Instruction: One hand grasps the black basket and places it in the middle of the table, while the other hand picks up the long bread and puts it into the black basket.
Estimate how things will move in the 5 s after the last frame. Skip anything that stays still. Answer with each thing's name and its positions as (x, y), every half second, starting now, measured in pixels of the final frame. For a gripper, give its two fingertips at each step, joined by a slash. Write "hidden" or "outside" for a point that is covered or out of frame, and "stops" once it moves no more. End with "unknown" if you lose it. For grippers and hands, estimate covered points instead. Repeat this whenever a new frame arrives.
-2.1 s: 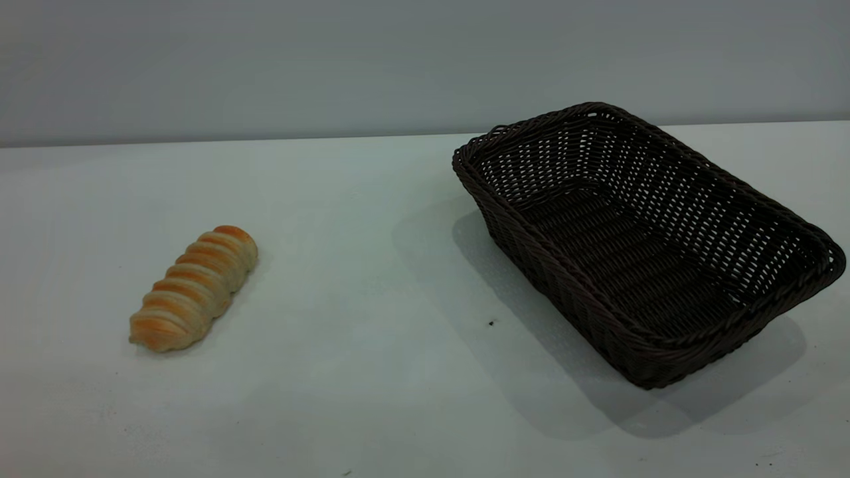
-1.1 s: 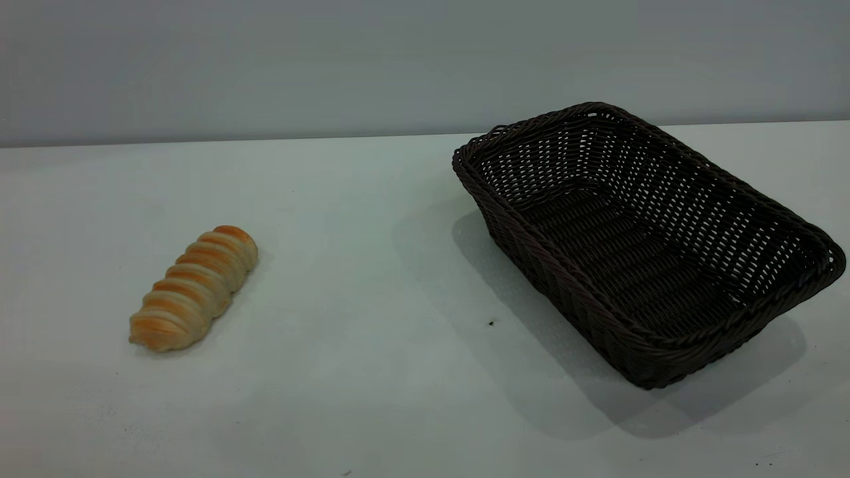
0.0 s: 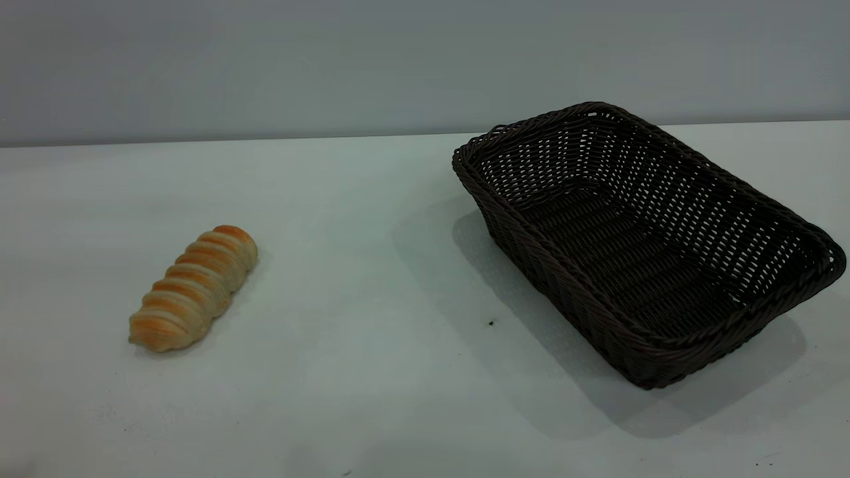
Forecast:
black wicker basket: (645, 246) (645, 246) (645, 246) (647, 245) (646, 246) (634, 245) (561, 237) (485, 252) (467, 254) stops
robot's left gripper: outside outside outside outside outside outside outside outside outside (65, 165)/(124, 167) (143, 263)/(190, 268)
robot's right gripper: outside (794, 255)/outside (759, 307)/(832, 359) (741, 310)/(807, 359) (731, 295)/(794, 343) (735, 345)/(784, 382) (713, 302)/(720, 305) (618, 276)/(623, 278) (584, 225)/(623, 234) outside outside

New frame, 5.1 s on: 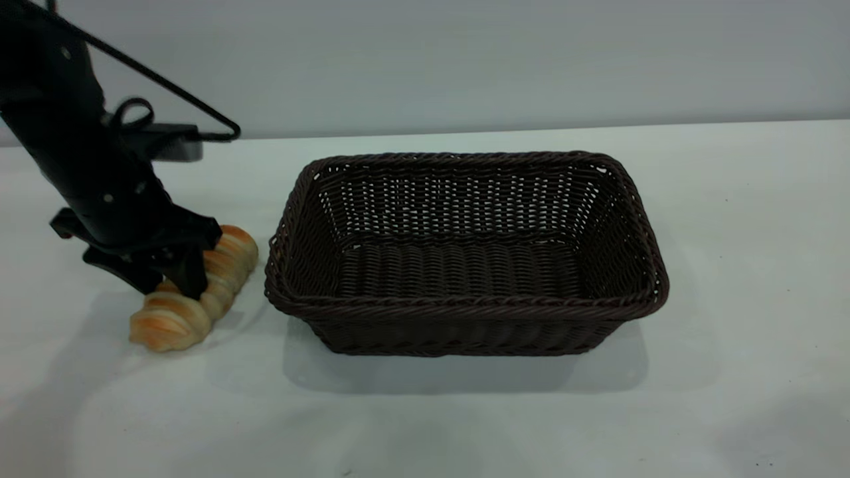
long ridged bread: (194, 288) (199, 147) (205, 5) (428, 174) (472, 275) stops
robot's left gripper: (154, 282)/(199, 287) (175, 287)/(185, 289) outside (461, 215)/(472, 219) (426, 192)/(484, 222) outside outside outside outside outside outside

